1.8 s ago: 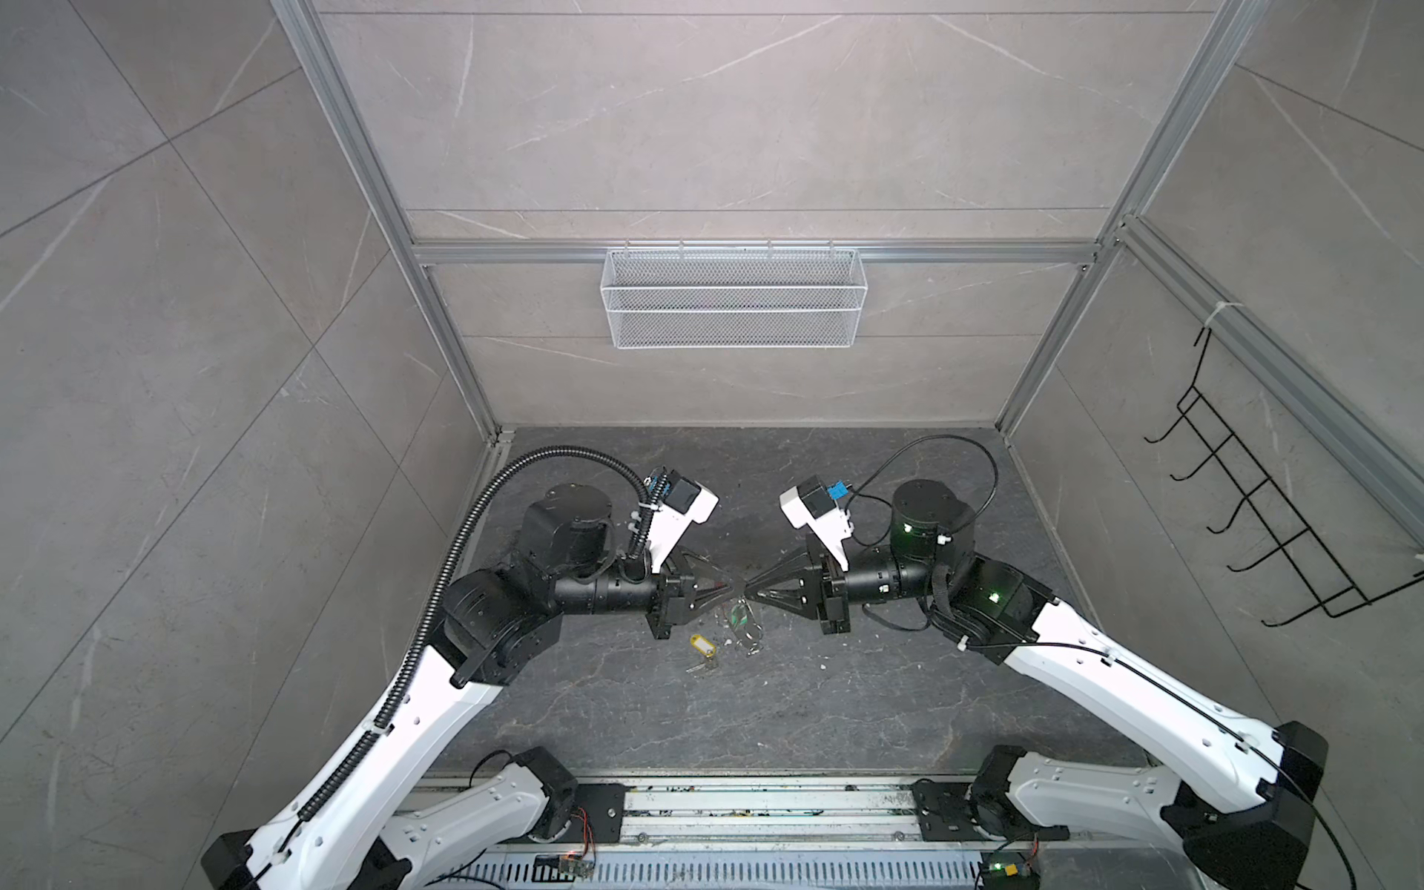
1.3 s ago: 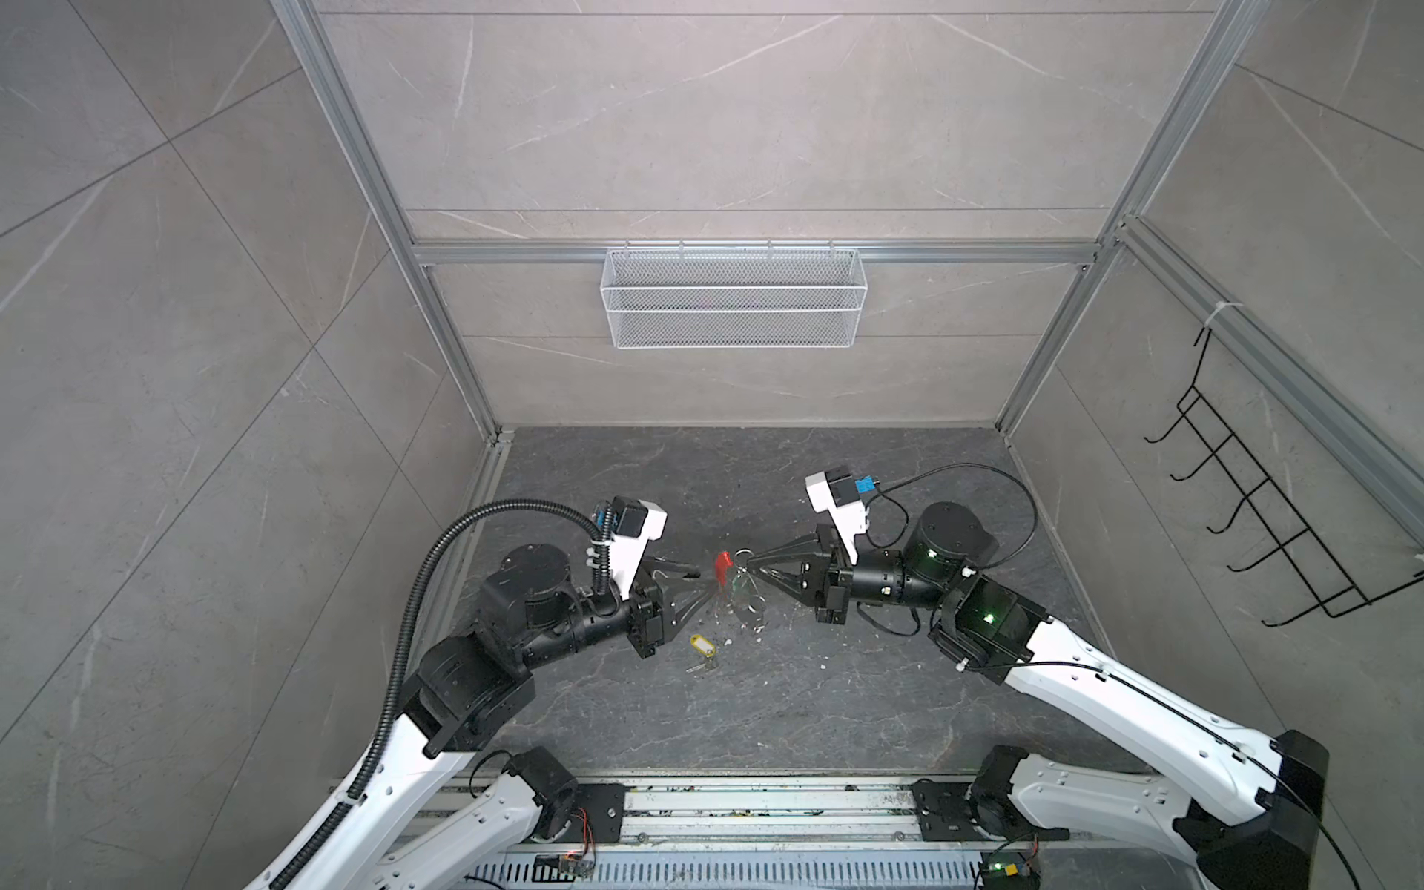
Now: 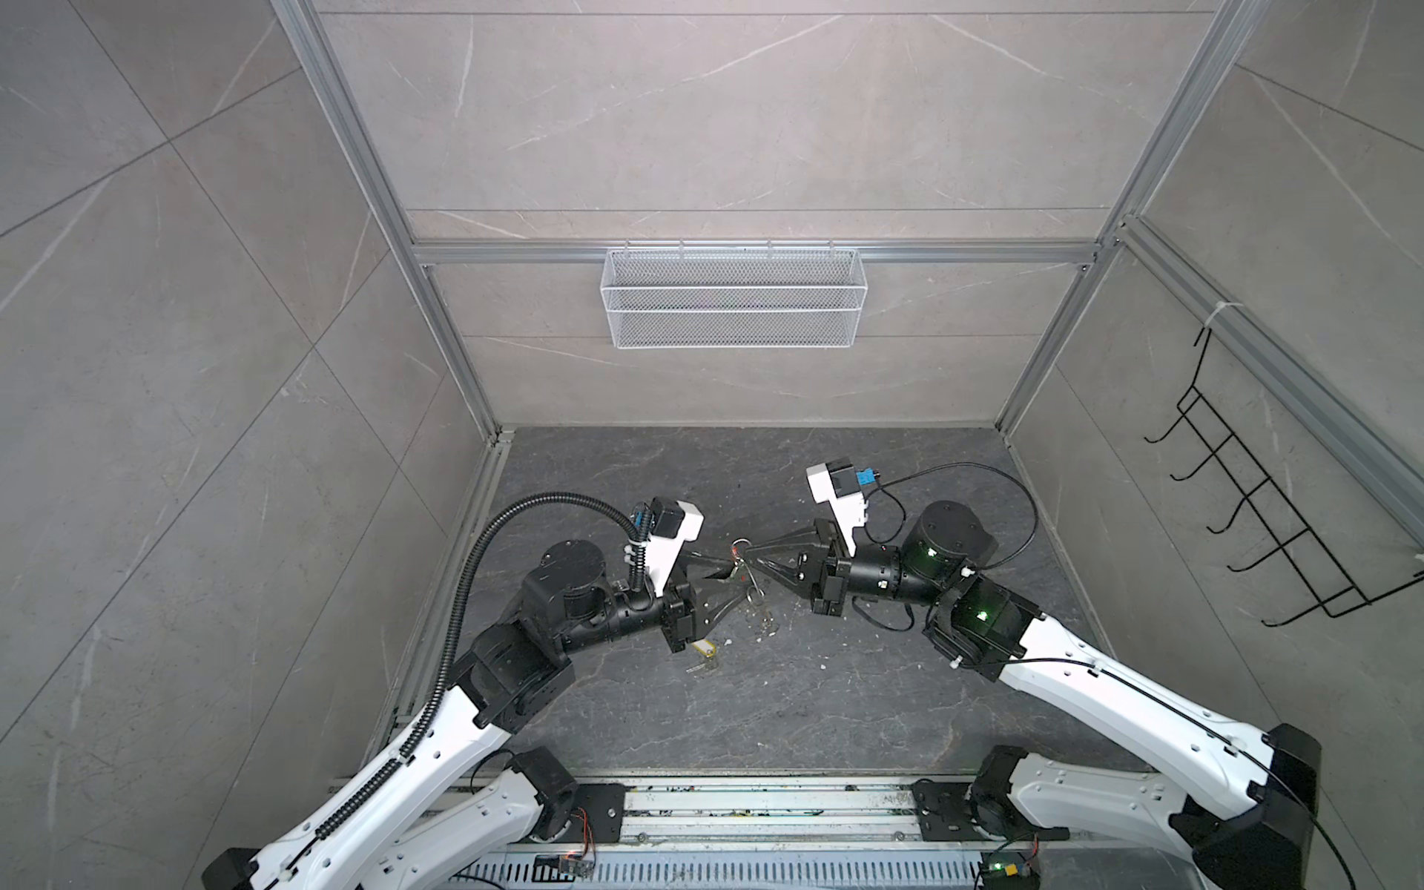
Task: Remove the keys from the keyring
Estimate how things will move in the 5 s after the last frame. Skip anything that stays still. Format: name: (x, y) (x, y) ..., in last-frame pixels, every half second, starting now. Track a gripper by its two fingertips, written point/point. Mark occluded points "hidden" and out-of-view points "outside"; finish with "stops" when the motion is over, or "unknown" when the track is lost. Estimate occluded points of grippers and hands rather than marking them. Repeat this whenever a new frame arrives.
large metal keyring with red handle: (752, 585) (745, 587) (739, 594) (731, 602) (713, 610) (718, 614) (724, 619) (735, 627) stops
key with green tag: (745, 576) (733, 571) (722, 574) (709, 578) (694, 573) (707, 583) (718, 591) (723, 596) (724, 599) (715, 593) (702, 586)
left gripper: (734, 565)/(748, 590) (734, 574)/(739, 584) (728, 581)/(730, 587) (718, 586)/(720, 591) (703, 580)/(705, 584) (718, 591)/(719, 596) (729, 601)/(729, 606) (733, 609)/(733, 613) (734, 612)/(734, 616) (726, 605)/(727, 609) (713, 595)/(715, 599)
right gripper: (743, 550)/(743, 558) (745, 555)/(745, 562) (742, 563)/(742, 570) (741, 572)/(741, 579) (752, 574)/(752, 582) (752, 575)/(753, 595) (750, 580)/(753, 607) (745, 592)/(747, 618) (740, 600)/(741, 615) (734, 596)/(734, 602) (726, 586)/(726, 590)

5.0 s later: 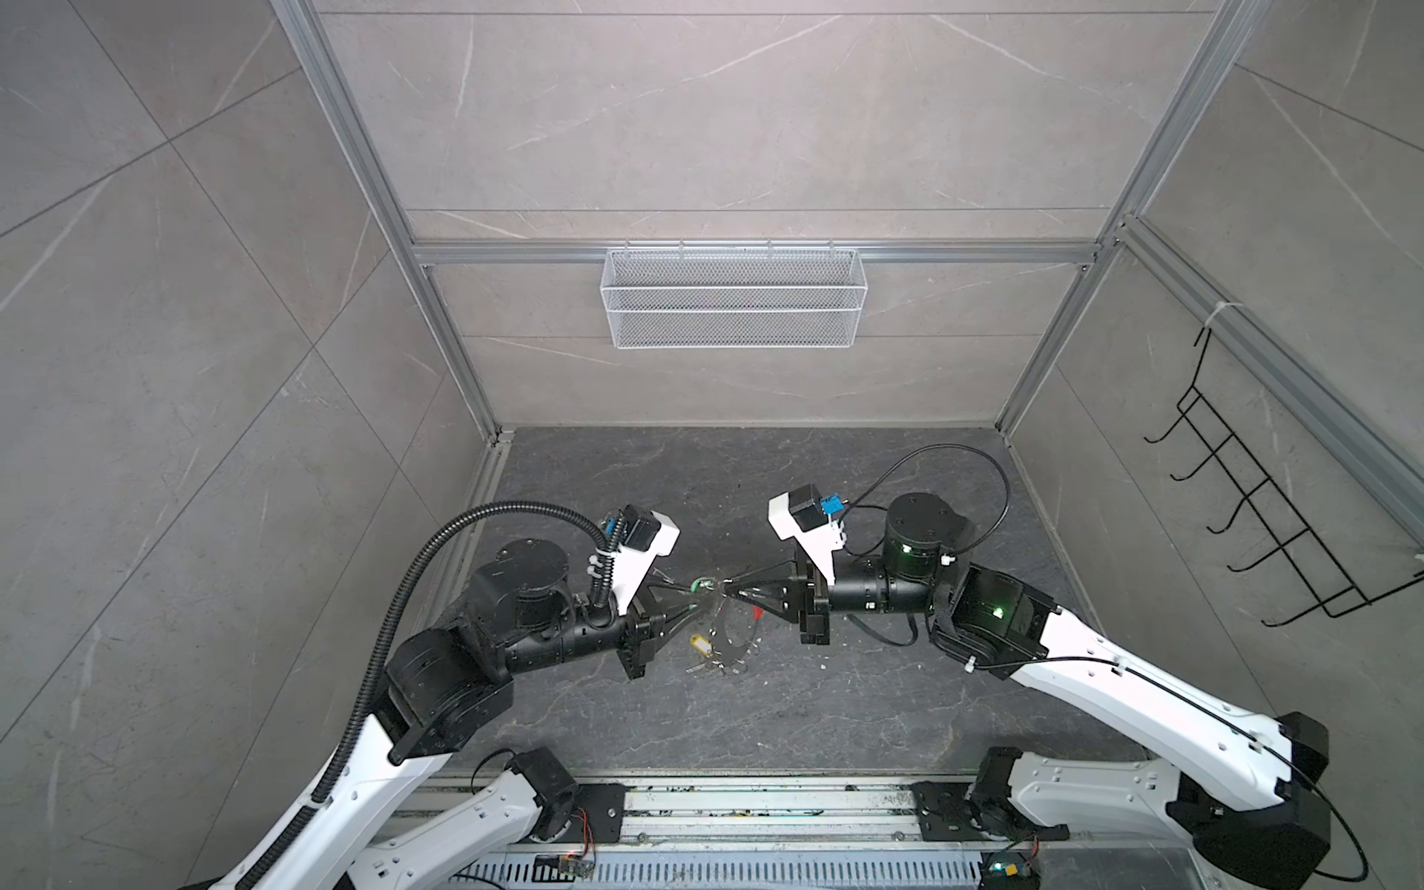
large metal keyring with red handle: (734, 630) (721, 623) (720, 609) (722, 607) (714, 608) (710, 613) (710, 619) (713, 621) stops

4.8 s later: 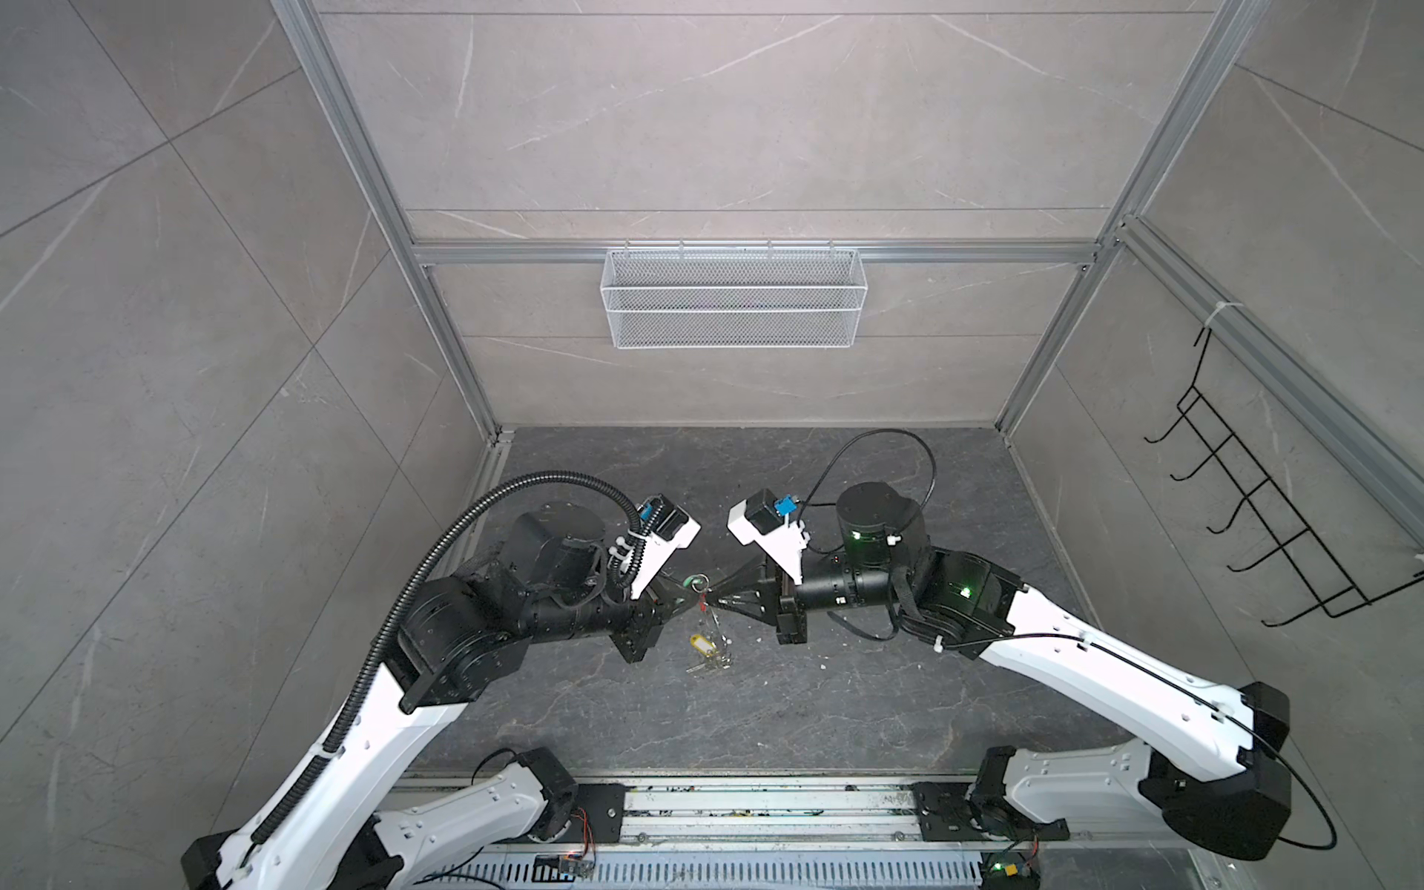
large metal keyring with red handle: (712, 630) (705, 632) (701, 631) (714, 616) (728, 601) (735, 598) (736, 600) (735, 599) (731, 583) (738, 602) (741, 625)
key with green tag: (692, 583) (692, 590) (694, 594) (707, 582) (719, 569) (727, 565) (732, 563) (734, 559) (740, 555) (749, 584) (754, 596)
left gripper: (701, 590)/(701, 594) (696, 583)/(696, 589) (693, 577)/(694, 584) (699, 568)/(705, 581) (706, 559)/(715, 577) (716, 558)/(724, 573) (726, 560)/(731, 570) (731, 562)/(732, 568) (737, 552)/(737, 557) (748, 573)/(747, 578) (752, 590)/(750, 594)
right gripper: (708, 594)/(708, 601) (700, 609)/(701, 616) (696, 616)/(699, 623) (708, 592)/(709, 600) (719, 569)/(720, 577) (729, 561)/(729, 571) (735, 561)/(737, 573) (740, 559)/(740, 576) (757, 548)/(750, 566) (769, 537)/(761, 558) (774, 570)/(770, 594)

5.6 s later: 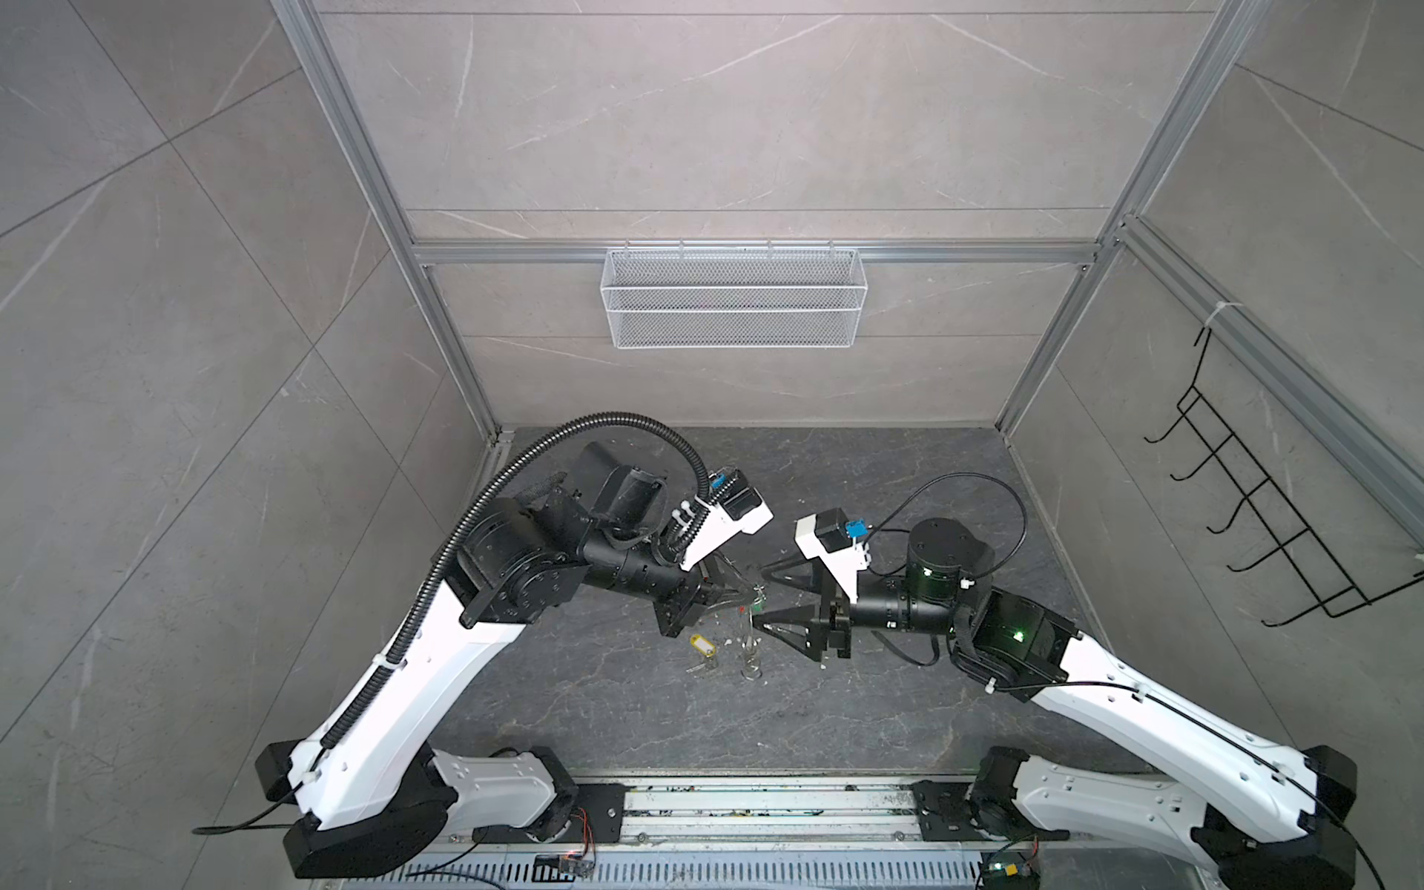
right gripper: (761, 572)/(750, 621) (755, 579)/(748, 602) (759, 586)/(757, 593) (757, 596)/(754, 607) (762, 596)/(754, 622) (780, 587)/(771, 622) (765, 587)/(767, 614) (754, 594)/(757, 605) (755, 598)/(758, 605) (765, 608)/(767, 615) (767, 606)/(770, 617)

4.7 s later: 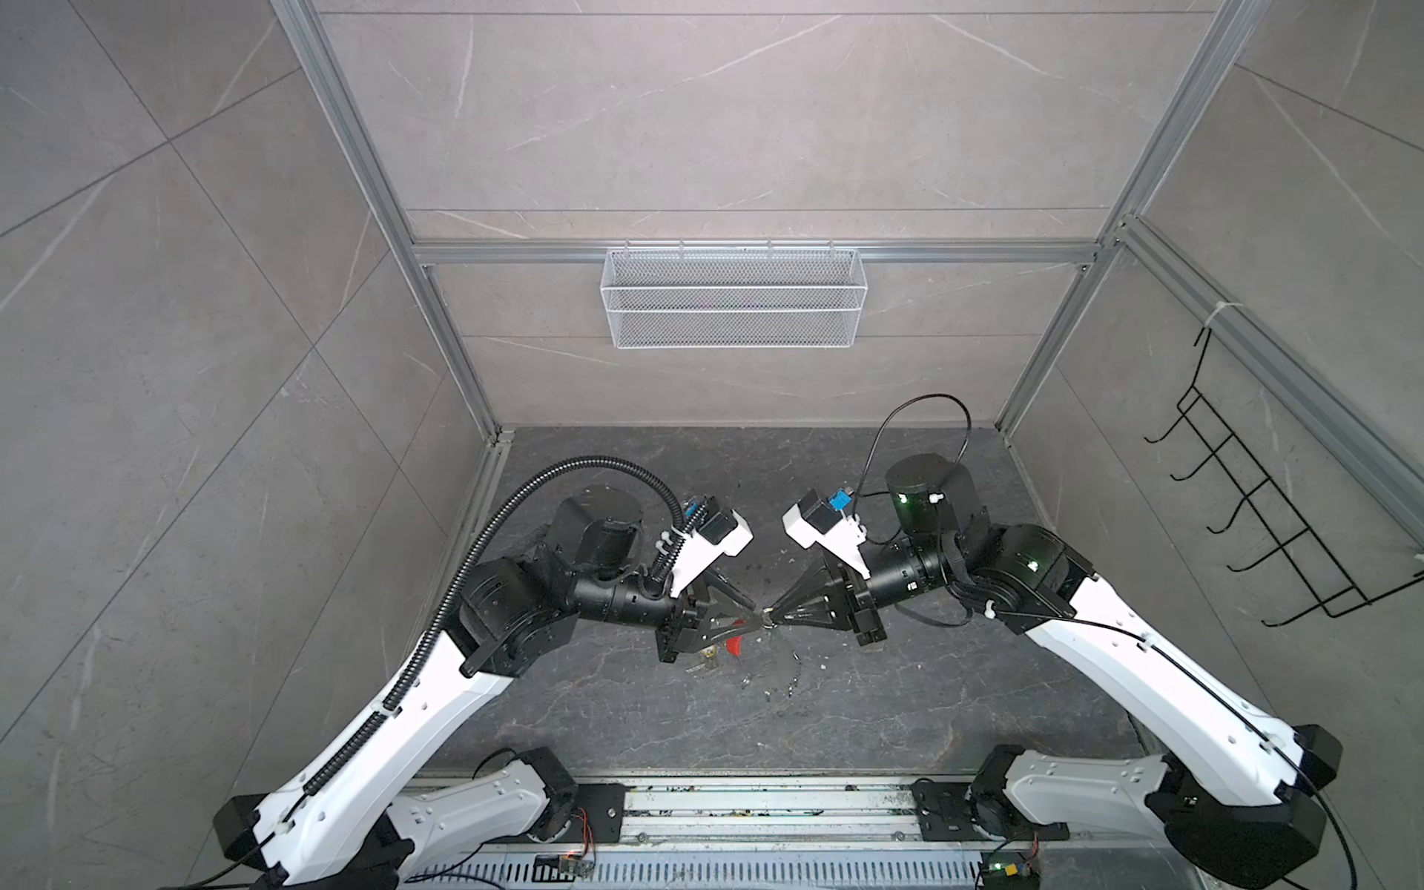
large metal keyring with red handle: (763, 652) (762, 642) (758, 631) (745, 617) (744, 609) (739, 616) (754, 621) (772, 621) stops
key with green tag: (761, 621) (762, 622) (760, 620) (750, 633) (732, 691) (676, 676) stops
left gripper: (756, 607)/(756, 621) (759, 606)/(759, 616) (758, 601)/(758, 607) (746, 582)/(746, 587) (747, 575)/(747, 579) (751, 586)/(751, 591) (779, 609)/(778, 617) (762, 570)/(758, 592) (677, 520)/(675, 557) (602, 532)/(606, 564) (596, 542)/(600, 573)
right gripper: (768, 612)/(770, 619) (766, 603)/(770, 616) (770, 591)/(771, 611) (778, 572)/(768, 604) (766, 573)/(751, 611) (799, 575)/(778, 603) (830, 592)/(804, 613) (840, 603)/(811, 611) (852, 588)/(828, 594) (866, 540)/(857, 584) (892, 520)/(884, 566)

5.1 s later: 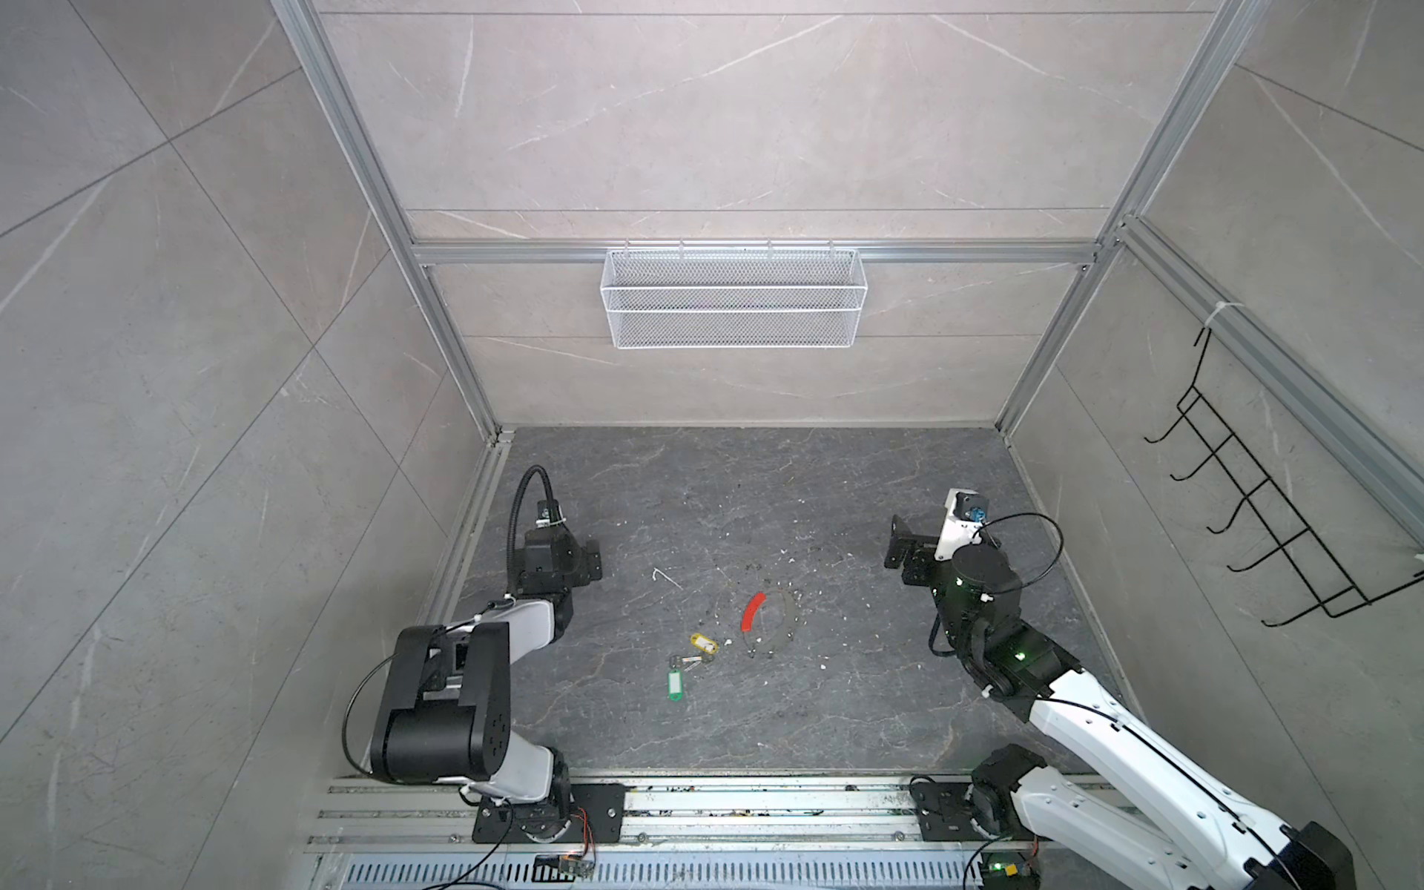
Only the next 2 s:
right gripper: (894, 518)/(886, 565) (899, 541)/(893, 580) stops

